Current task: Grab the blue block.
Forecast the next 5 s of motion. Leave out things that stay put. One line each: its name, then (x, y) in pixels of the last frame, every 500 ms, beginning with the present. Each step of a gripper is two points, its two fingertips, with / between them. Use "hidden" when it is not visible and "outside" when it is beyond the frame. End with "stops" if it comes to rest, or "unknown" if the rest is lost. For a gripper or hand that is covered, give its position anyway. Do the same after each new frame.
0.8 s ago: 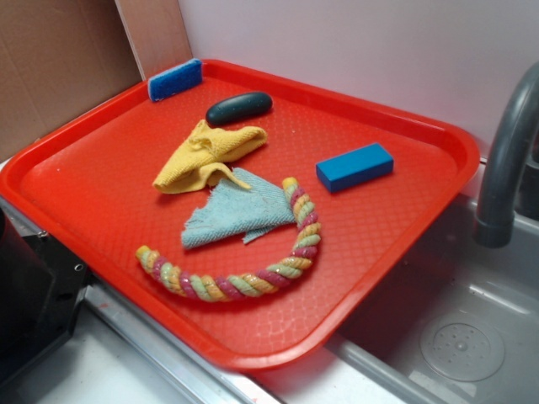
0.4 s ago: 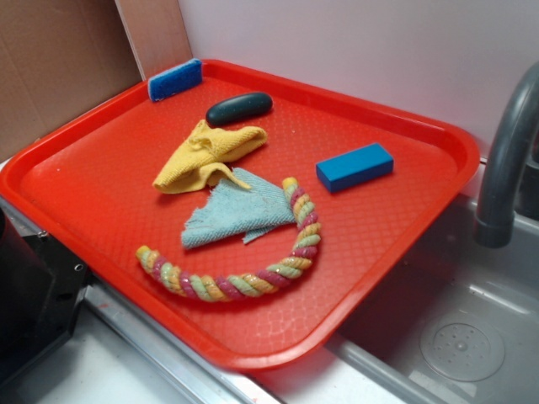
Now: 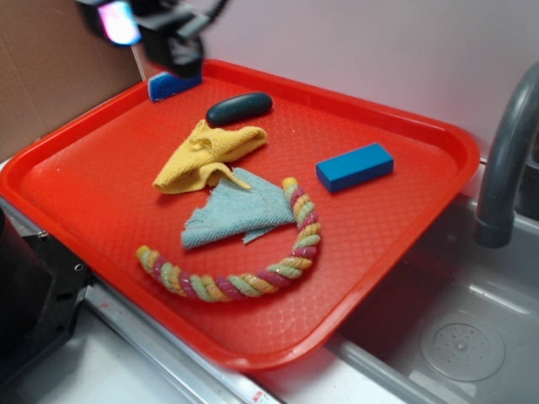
blue block: (355, 167) (355, 167) (355, 167) (354, 168) (353, 171) (351, 173) (349, 173) (349, 171) (327, 169) (246, 104) (164, 74)
robot's right gripper: (147, 49)/(197, 68) (265, 113)/(307, 139) (254, 179)/(292, 215) (260, 170)/(300, 203) (322, 124)/(360, 148) (318, 155)/(354, 188) (318, 158)/(355, 195) (327, 163)/(362, 196) (334, 171)/(361, 196) (242, 95)/(280, 116) (107, 82)/(155, 93)

